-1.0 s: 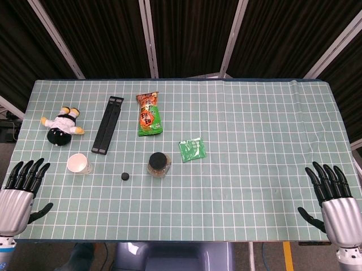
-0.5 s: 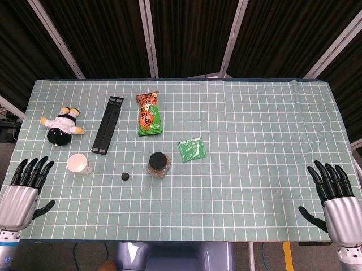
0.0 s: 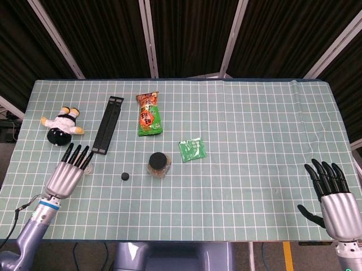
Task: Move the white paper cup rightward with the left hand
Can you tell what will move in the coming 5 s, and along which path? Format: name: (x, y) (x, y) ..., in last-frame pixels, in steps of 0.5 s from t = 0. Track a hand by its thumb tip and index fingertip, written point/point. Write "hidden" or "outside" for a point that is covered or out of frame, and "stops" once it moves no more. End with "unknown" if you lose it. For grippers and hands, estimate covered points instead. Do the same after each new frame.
white paper cup: (80, 164) hidden (80, 164) (90, 176) (94, 177) (97, 167) (97, 167) (93, 169) (102, 168) (114, 169) (120, 169)
left robot hand: (85, 171)/(93, 152) (89, 171)/(98, 151) (85, 172)/(89, 159) (92, 182)/(91, 170) (93, 185)/(90, 158) (89, 184)/(92, 146) (102, 175)/(114, 158) (100, 177)/(114, 165) (110, 176)/(111, 159) (116, 172)/(113, 157) (123, 171)/(119, 156)
right robot hand: (298, 206)/(305, 165) (300, 204)/(308, 164) (301, 204)/(309, 164) (300, 205)/(308, 164) (300, 205)/(308, 164) (300, 205)/(308, 164) (302, 204)/(311, 164) (304, 204)/(313, 163) (302, 205)/(310, 164) (302, 204)/(311, 163) (304, 203)/(313, 161)

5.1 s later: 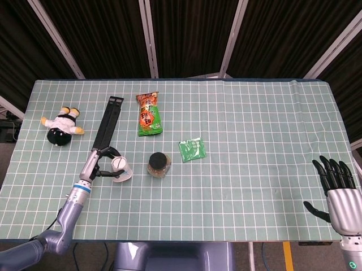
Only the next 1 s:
left robot hand: (124, 171)/(120, 156) (126, 176)/(119, 139) (98, 178)/(88, 138)

